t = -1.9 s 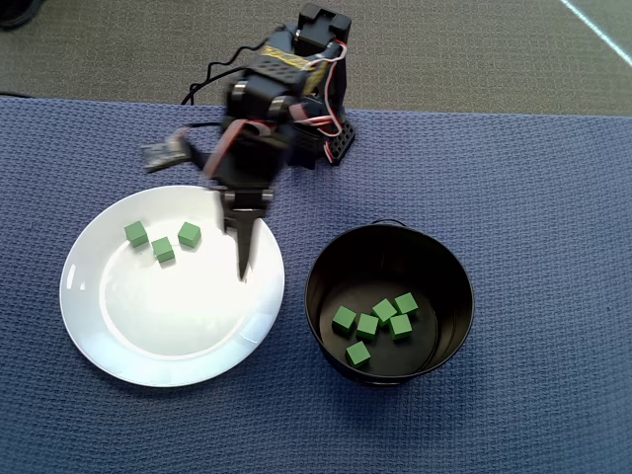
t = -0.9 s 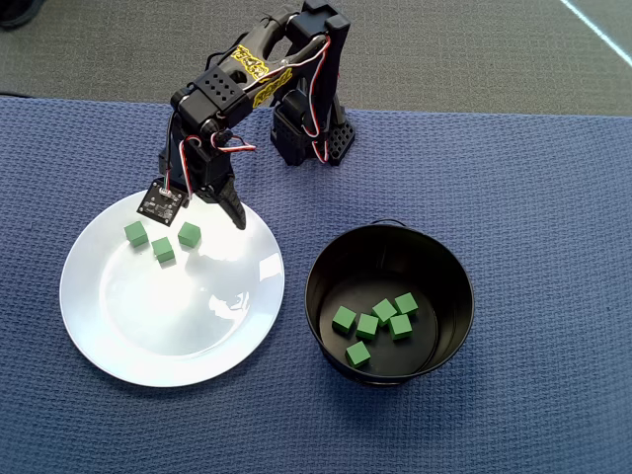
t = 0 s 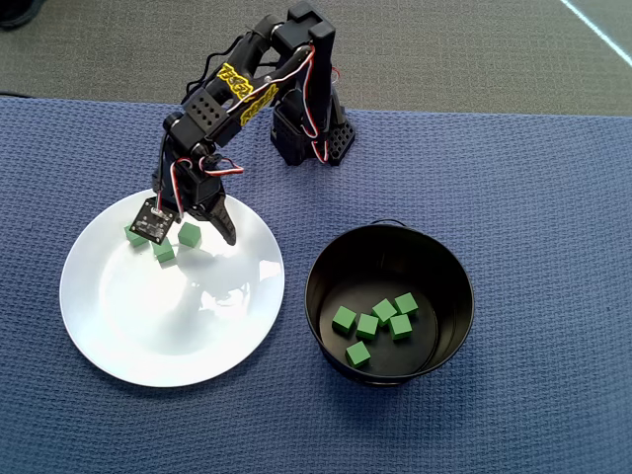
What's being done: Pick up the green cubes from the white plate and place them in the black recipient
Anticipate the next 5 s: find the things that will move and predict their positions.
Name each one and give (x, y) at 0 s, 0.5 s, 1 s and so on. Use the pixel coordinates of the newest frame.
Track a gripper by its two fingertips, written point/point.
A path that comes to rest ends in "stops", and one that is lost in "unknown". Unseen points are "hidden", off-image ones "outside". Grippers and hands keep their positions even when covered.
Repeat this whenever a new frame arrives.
green cube: (190, 234) (190, 234) (190, 234) (191, 232) (193, 227) (213, 231) (288, 259) hidden hidden (357, 279) (357, 279)
gripper: (180, 227)/(220, 245) (173, 226)/(212, 245) (172, 233)/(210, 251) (175, 236)/(189, 242) (184, 235)/(187, 237) (203, 232)/(205, 234) (311, 281)/(314, 283) (353, 301)/(372, 322) (245, 272)/(262, 306) (150, 250)/(164, 280) (156, 246)/(177, 273)

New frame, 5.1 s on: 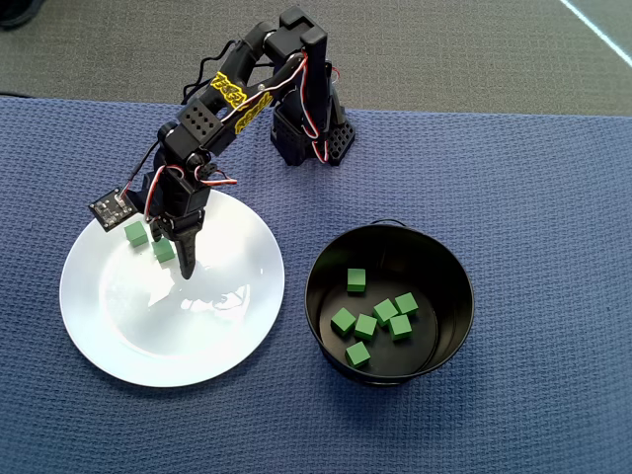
gripper: (156, 246)/(177, 273) (152, 238)/(171, 266) (151, 241)/(169, 268) (148, 243)/(164, 268) (146, 246)/(146, 247) (144, 243)/(145, 245) (143, 233)/(151, 265) (144, 231)/(138, 262) (152, 229)/(146, 259) (161, 228)/(156, 258) (158, 232)/(155, 258)

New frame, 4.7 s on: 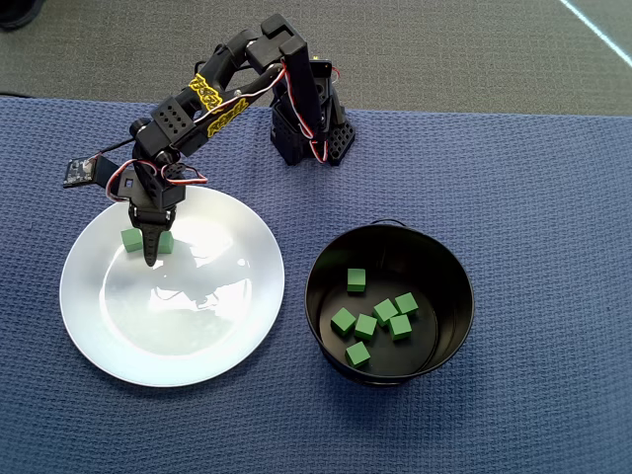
green cube: (163, 243) (163, 243) (164, 238) (176, 238) (233, 255) (358, 295) (381, 344) (379, 351) stops
gripper: (157, 230)/(153, 257) (160, 234)/(157, 258) (160, 235)/(159, 238) (158, 228)/(157, 231) (234, 254)/(233, 257) (375, 293)/(376, 296) (319, 291)/(329, 322) (156, 244)/(154, 265) (135, 239)/(145, 261) (136, 233)/(147, 255) (127, 222)/(139, 244)

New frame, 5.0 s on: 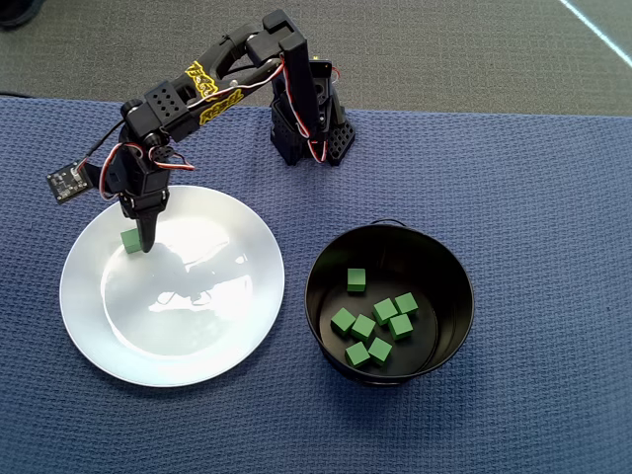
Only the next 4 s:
green cube: (132, 240) (132, 240) (128, 236) (122, 230) (153, 238) (282, 259) (361, 280) (369, 293) (369, 293)
green cube: (343, 321) (343, 321) (343, 321) (343, 321) (343, 321) (343, 321) (341, 331) (340, 342) (340, 342)
gripper: (127, 222)/(139, 244) (124, 226)/(136, 247) (122, 234)/(132, 255) (119, 233)/(120, 236) (113, 223)/(112, 226) (310, 266)/(311, 268) (350, 274)/(360, 297) (290, 214)/(290, 215) (294, 189)/(294, 189)

